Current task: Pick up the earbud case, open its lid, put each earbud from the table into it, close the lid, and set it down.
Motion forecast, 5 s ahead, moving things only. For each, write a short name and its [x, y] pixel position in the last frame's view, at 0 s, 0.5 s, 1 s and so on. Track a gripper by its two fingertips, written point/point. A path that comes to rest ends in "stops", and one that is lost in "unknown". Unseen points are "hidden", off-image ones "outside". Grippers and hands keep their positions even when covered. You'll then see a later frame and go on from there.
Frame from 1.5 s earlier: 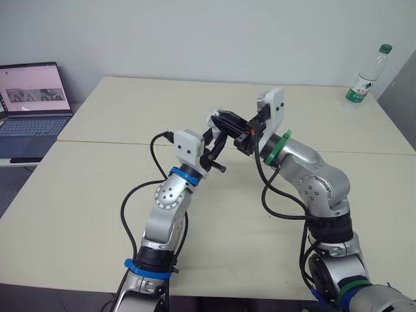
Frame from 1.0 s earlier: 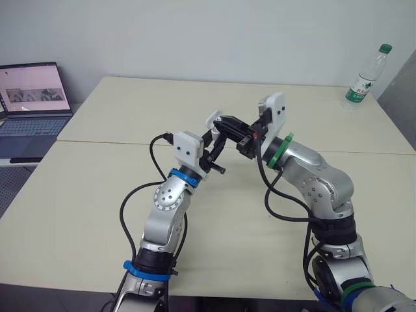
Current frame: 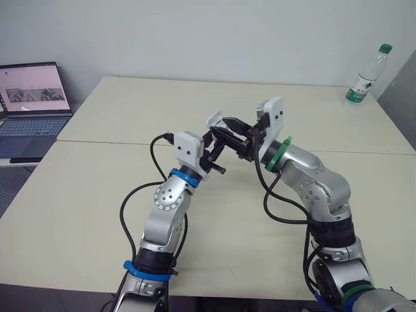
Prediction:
white earbud case: [216, 123] [209, 131] [202, 139] [198, 144] [199, 144] [199, 144] [196, 146] stops
white earbud: [216, 127] [209, 135] [202, 142] [198, 147] [198, 146] [198, 146] [196, 149] stops
white earbud: hidden hidden hidden [343, 183] [343, 183] [345, 187] [380, 216] [385, 228] [389, 232] stops
left gripper: [212, 129]/[226, 133] [205, 137]/[219, 139] [197, 144]/[212, 145] [193, 148]/[208, 149] [194, 148]/[208, 148] [194, 148]/[209, 148] [191, 150]/[206, 150] stops
right gripper: [210, 128]/[222, 118] [255, 150]/[270, 140] [300, 172]/[318, 161] [330, 185]/[346, 175] [335, 186]/[344, 179] [341, 190]/[346, 185] [380, 220]/[377, 213] [385, 232]/[382, 224] [388, 239]/[381, 225] stops

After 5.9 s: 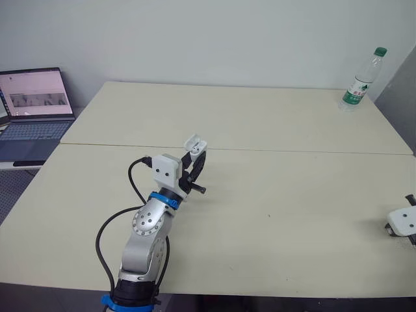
white earbud case: [196, 147] [200, 138] [215, 126] [223, 126] [224, 126] [225, 127] [225, 128] [226, 132] [234, 143] [236, 152] [227, 158]
white earbud: [196, 150] [200, 141] [214, 129] [222, 131] [223, 130] [224, 132] [224, 133] [225, 136] [233, 146] [238, 151] hidden
white earbud: [391, 231] [286, 160] [239, 114] [230, 105] [232, 113] [233, 118] [231, 124] [232, 132] [240, 142] [246, 148] hidden
left gripper: [191, 151]/[206, 151] [195, 142]/[209, 143] [210, 130]/[225, 131] [218, 132]/[233, 133] [219, 130]/[235, 132] [220, 132]/[235, 133] [220, 132]/[235, 134] [220, 136]/[236, 139] [227, 146]/[242, 151] [229, 154]/[243, 160] [222, 159]/[234, 164]
right gripper: [390, 235]/[385, 227] [283, 162]/[286, 156] [233, 115]/[239, 110] [224, 105]/[230, 101] [227, 114]/[233, 109] [228, 118]/[234, 114] [228, 123]/[235, 118] [241, 118]/[248, 113] [250, 118]/[254, 115] [235, 135]/[238, 129] [247, 153]/[249, 139]

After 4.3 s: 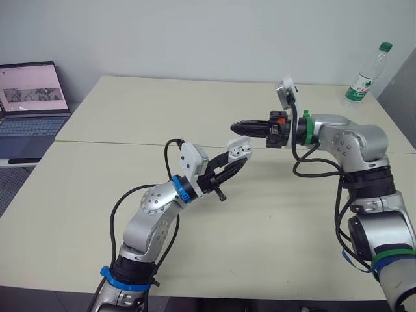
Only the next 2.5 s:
white earbud case: [239, 150] [231, 156] [222, 162] [222, 175] [229, 190] [226, 192]
left gripper: [231, 151]/[247, 158] [225, 157]/[238, 162] [218, 162]/[228, 167] [220, 174]/[228, 178] [205, 184]/[216, 191] [148, 178]/[167, 193]
right gripper: [230, 128]/[233, 125] [242, 146]/[245, 135] [254, 164]/[256, 145] [265, 182]/[267, 155] [272, 191]/[275, 160] [275, 187]/[280, 158]

